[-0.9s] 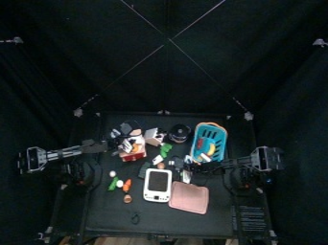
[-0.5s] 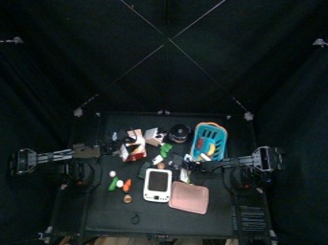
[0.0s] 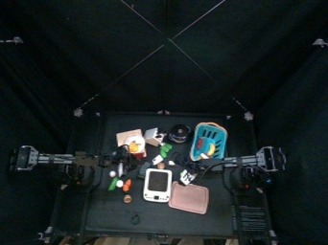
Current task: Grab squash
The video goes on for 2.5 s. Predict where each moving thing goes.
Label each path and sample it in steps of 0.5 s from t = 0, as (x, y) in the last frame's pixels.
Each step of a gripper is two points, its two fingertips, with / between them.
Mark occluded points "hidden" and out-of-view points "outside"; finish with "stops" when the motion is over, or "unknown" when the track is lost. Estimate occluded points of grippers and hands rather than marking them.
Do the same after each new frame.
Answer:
robot's left gripper: (141, 159)/(141, 169) (140, 165)/(139, 176) stops
robot's right gripper: (179, 183)/(184, 174) (185, 185)/(193, 178) (182, 180)/(190, 173) stops

